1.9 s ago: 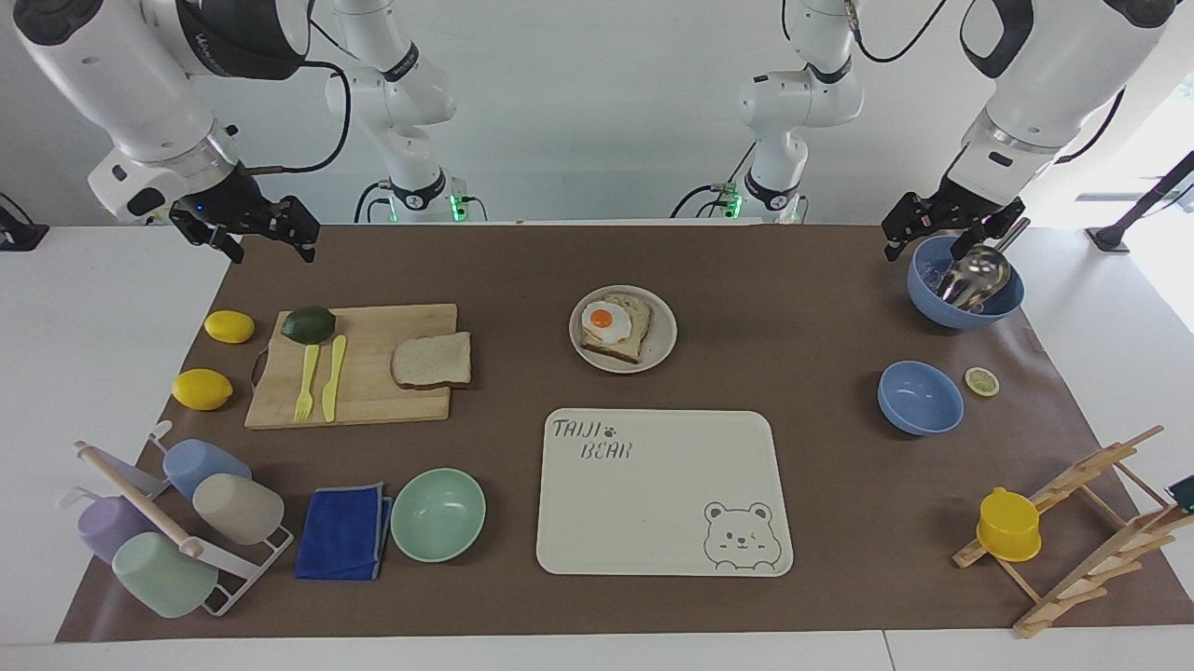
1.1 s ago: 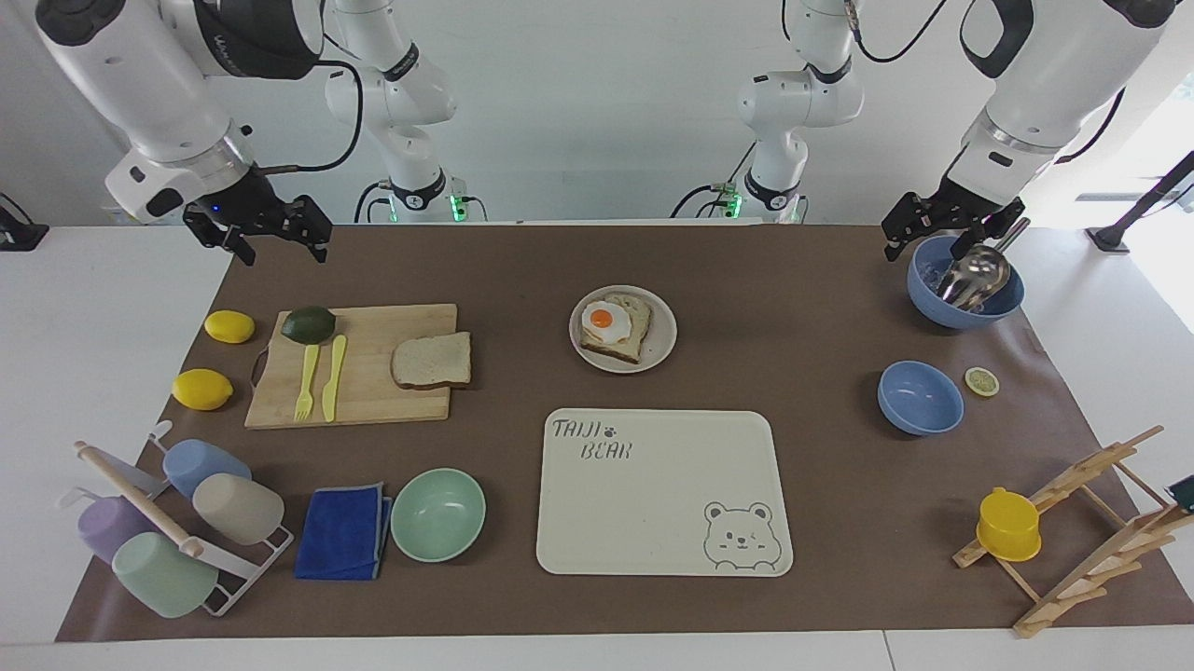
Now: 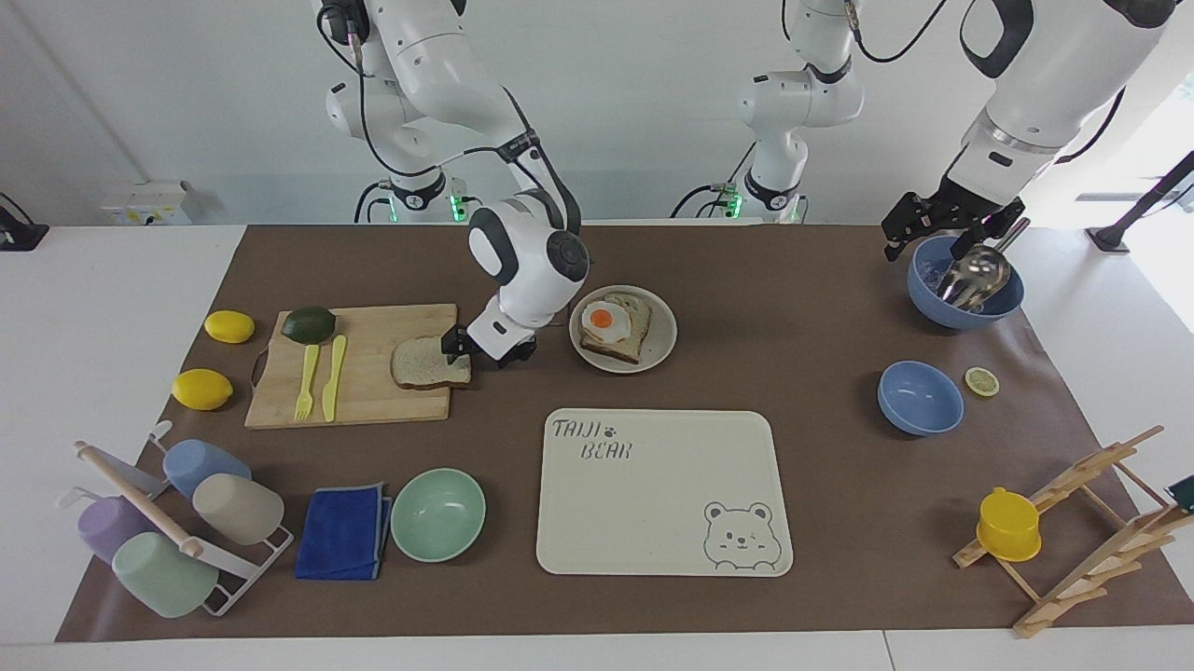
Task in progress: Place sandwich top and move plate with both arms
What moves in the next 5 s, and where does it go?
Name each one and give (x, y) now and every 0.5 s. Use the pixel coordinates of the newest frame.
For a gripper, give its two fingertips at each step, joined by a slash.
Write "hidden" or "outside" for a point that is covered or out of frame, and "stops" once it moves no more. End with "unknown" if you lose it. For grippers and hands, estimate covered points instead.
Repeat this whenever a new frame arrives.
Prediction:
plain bread slice: (431, 360) (430, 360) (424, 362) (517, 346) (584, 330) (603, 317) (610, 322) (622, 330) stops
robot's left gripper: (895, 255)/(957, 253) (895, 255)/(957, 253) (895, 255)/(957, 253) (895, 255)/(957, 253) (895, 255)/(957, 253) (895, 255)/(957, 253) (892, 255)/(954, 253) (894, 255)/(955, 252) (885, 255)/(946, 253) (805, 267)/(859, 264) (708, 302)/(753, 300)
robot's right gripper: (451, 361)/(497, 365) (433, 361)/(478, 365) (445, 361)/(459, 362) (535, 333)/(539, 333) (600, 318)/(604, 318) (618, 301)/(622, 301) (629, 308)/(640, 308) (624, 308)/(671, 305) (426, 323)/(488, 328) (286, 276)/(352, 278) (268, 268)/(334, 270)

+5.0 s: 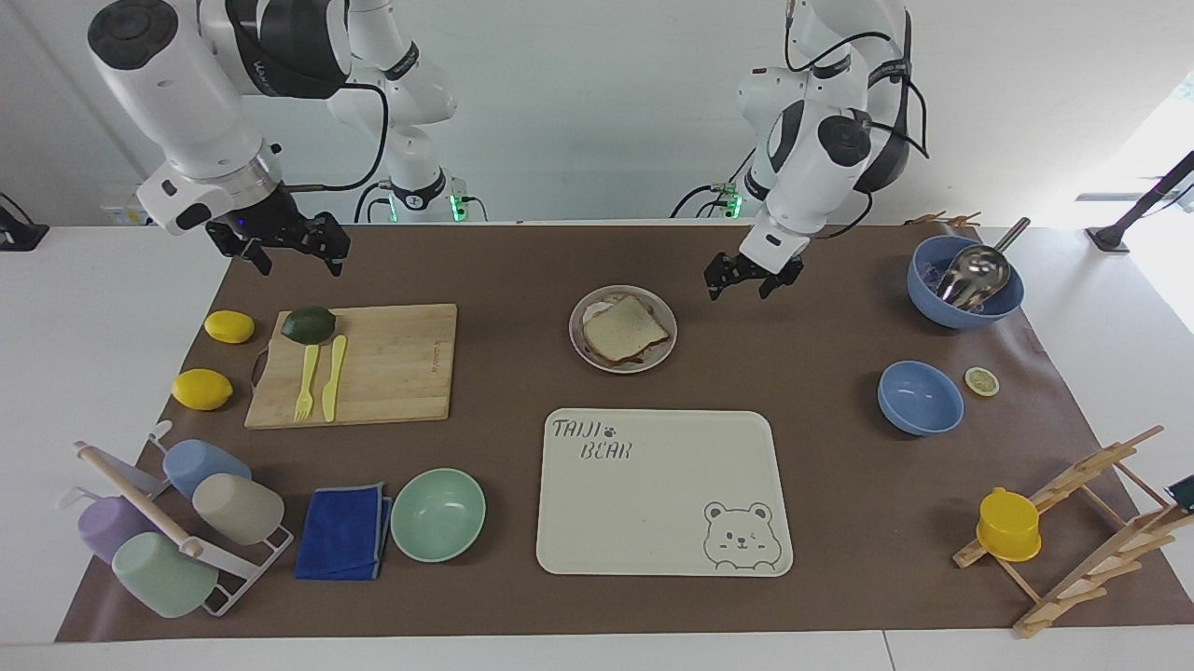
plain bread slice: (625, 330) (625, 330) (625, 330) (625, 330) (630, 328) (644, 327) (680, 350) (689, 454) (690, 487) stops
round white plate: (623, 328) (623, 328) (623, 328) (623, 328) (627, 326) (643, 322) (676, 342) (683, 443) (688, 479) stops
toast with fried egg: (614, 326) (614, 326) (614, 326) (614, 326) (619, 324) (636, 320) (669, 340) (676, 441) (681, 474) stops
robot's left gripper: (714, 299)/(759, 297) (674, 321)/(716, 320) (666, 322)/(702, 322) (660, 318)/(689, 318) (666, 317)/(671, 317) (670, 317)/(672, 317) (733, 328)/(735, 328) (743, 431)/(745, 430) (749, 471)/(751, 471) (747, 470)/(774, 471) (865, 389)/(919, 387)
robot's right gripper: (269, 269)/(335, 270) (241, 266)/(306, 270) (232, 264)/(299, 265) stops

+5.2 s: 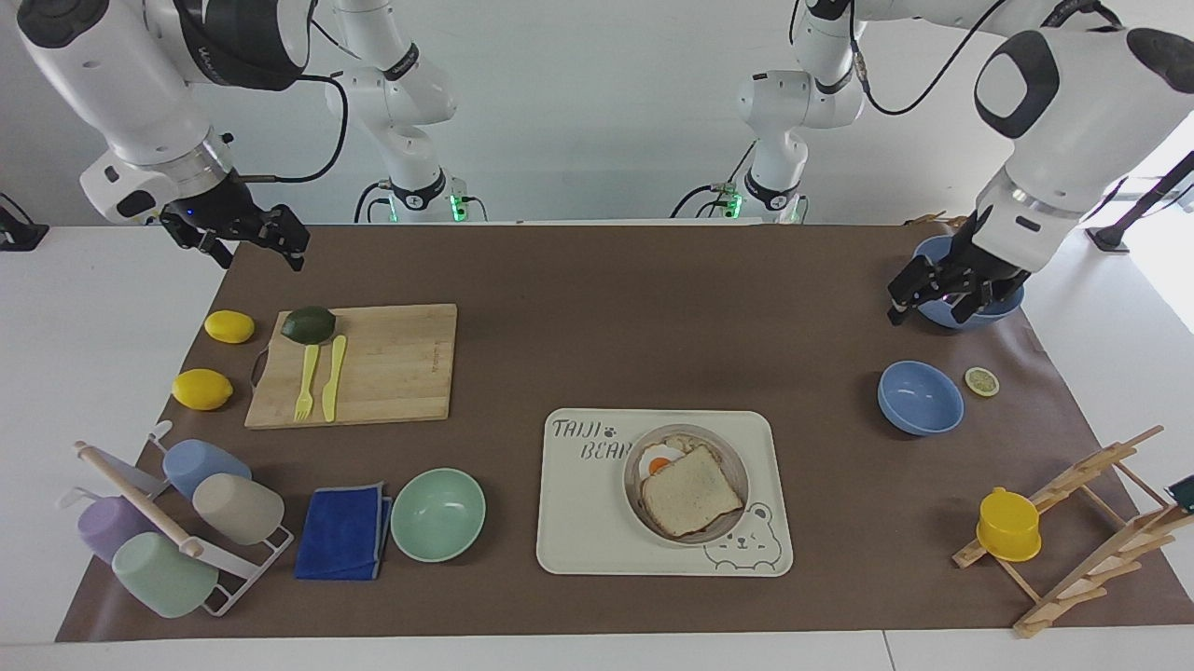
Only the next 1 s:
robot's left gripper: (900, 319)/(959, 316) (904, 246)/(964, 240) (887, 253)/(945, 248)

